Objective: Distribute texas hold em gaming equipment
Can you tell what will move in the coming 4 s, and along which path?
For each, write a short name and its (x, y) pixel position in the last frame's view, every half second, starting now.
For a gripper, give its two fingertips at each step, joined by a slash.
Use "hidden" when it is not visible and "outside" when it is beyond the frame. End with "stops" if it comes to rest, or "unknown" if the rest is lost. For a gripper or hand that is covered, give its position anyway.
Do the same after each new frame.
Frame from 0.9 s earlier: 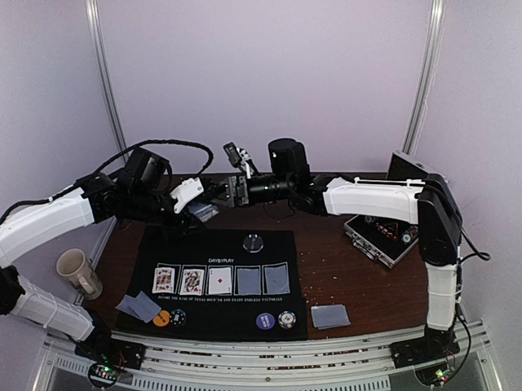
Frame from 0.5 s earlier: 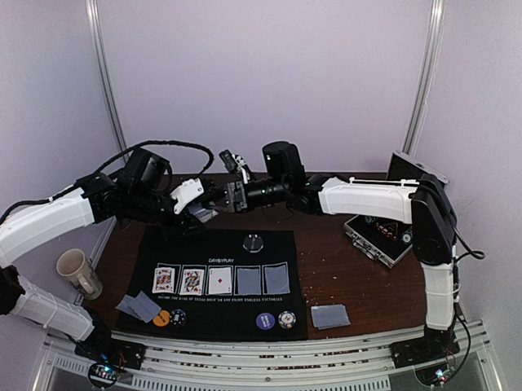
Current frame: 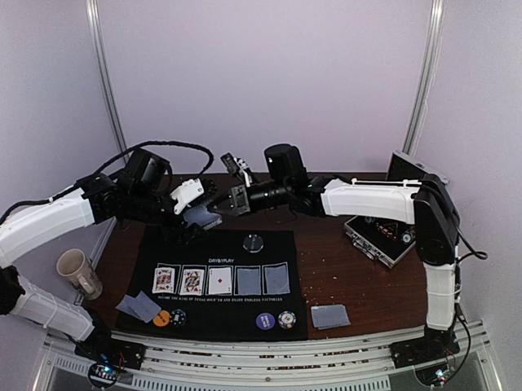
deck of blue-backed cards: (202, 217) (316, 216) (320, 227) (317, 233) (319, 239) stops
left gripper: (214, 187)/(206, 234) (214, 184)/(206, 233) (214, 186)/(207, 233) (214, 186)/(206, 233) (206, 186)/(199, 229) (157, 188)/(153, 203) (135, 198)/(136, 215) (139, 215)/(142, 233) (146, 218)/(147, 239)
right gripper: (207, 206)/(210, 210) (324, 210)/(326, 215) (327, 222)/(330, 227) (324, 229)/(327, 234) (330, 226)/(334, 233) (342, 181)/(346, 197) (395, 203)/(394, 223) (402, 222)/(400, 241) (393, 222)/(391, 238)

